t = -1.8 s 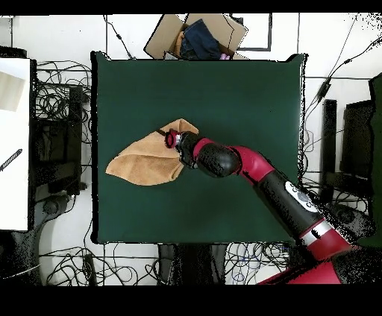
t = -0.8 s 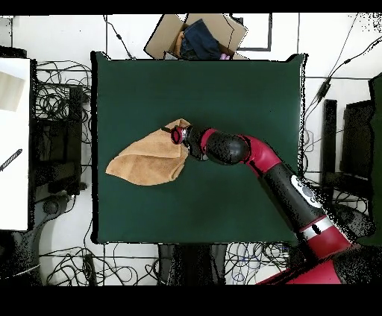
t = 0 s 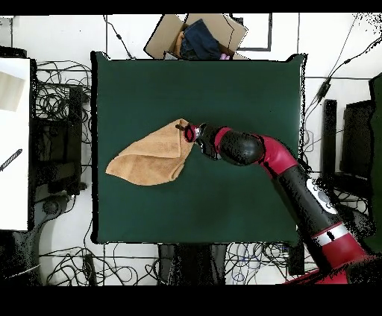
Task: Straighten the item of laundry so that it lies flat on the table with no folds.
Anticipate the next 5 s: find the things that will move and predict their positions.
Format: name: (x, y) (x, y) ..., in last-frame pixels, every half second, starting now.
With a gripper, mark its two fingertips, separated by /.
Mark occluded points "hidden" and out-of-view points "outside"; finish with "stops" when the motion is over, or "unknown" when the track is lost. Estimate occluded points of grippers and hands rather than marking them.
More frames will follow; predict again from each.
gripper: (180, 125)/(189, 123) (185, 125)/(194, 123) (179, 127)/(189, 124) (172, 128)/(181, 126) (167, 133)/(176, 131) (164, 135)/(172, 133) (166, 136)/(174, 134) (171, 136)/(179, 134) stops

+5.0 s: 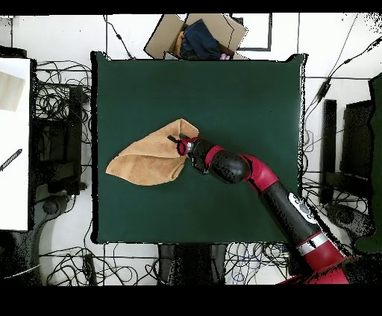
gripper: (171, 136)/(179, 134) (171, 136)/(180, 134) (172, 137)/(181, 135) (175, 138)/(183, 137) (175, 139)/(183, 137) (167, 137)/(176, 134) (164, 133)/(174, 129) (166, 132)/(175, 128) (165, 132)/(174, 128) (162, 133)/(172, 129) (155, 134)/(164, 130)

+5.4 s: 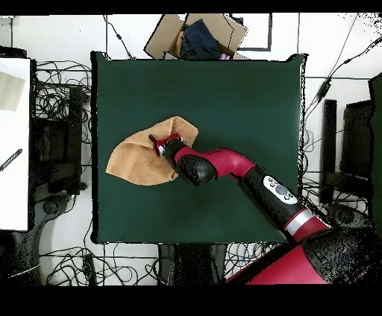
gripper: (151, 136)/(160, 131) (148, 137)/(157, 133) (153, 135)/(153, 135) (155, 135)/(155, 135) (155, 135)/(155, 135) (154, 136)/(154, 136) (156, 135)/(156, 135) (159, 135)/(159, 135) (159, 134)/(159, 134) (161, 132)/(161, 132) (158, 126)/(158, 126)

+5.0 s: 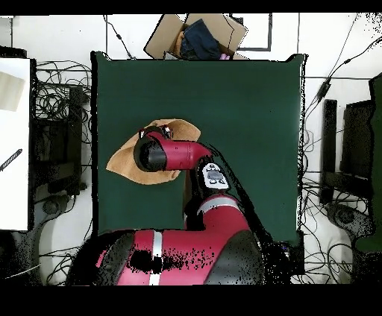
tan towel: (154, 151) (153, 150) (153, 149) (153, 147) (153, 147) (156, 147) (164, 148) stops
gripper: (158, 126)/(158, 126) (156, 123)/(156, 123) (156, 121)/(156, 121) (156, 119)/(156, 119) (156, 121)/(156, 121) (164, 122)/(164, 122) (178, 126)/(178, 126) (180, 126)/(180, 126) (180, 126)/(180, 126) (180, 126)/(180, 126) (176, 126)/(184, 126)

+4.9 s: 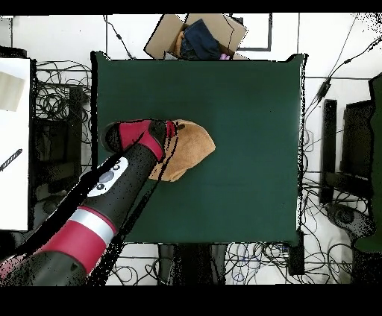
gripper: (180, 126)/(180, 126) (175, 126)/(185, 125) (176, 118)/(186, 118) (171, 107)/(181, 107) (155, 98)/(167, 99) (164, 83)/(178, 87) (175, 97)/(187, 100) (149, 109)/(161, 111) (137, 113)/(149, 115) (137, 112)/(149, 114) (137, 108)/(150, 110)

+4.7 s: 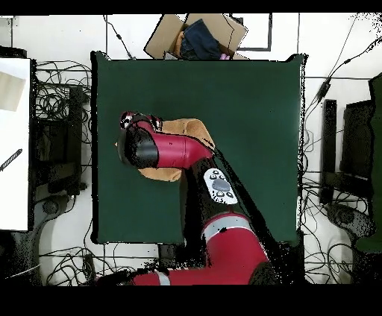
gripper: (136, 111)/(149, 112) (139, 107)/(151, 109) (141, 109)/(154, 112) (137, 117)/(150, 119) (129, 135)/(142, 136) (135, 148)/(148, 148) (151, 145)/(164, 145) (165, 144)/(178, 145) (168, 147)/(181, 148) (165, 160)/(177, 159) (166, 172)/(178, 171)

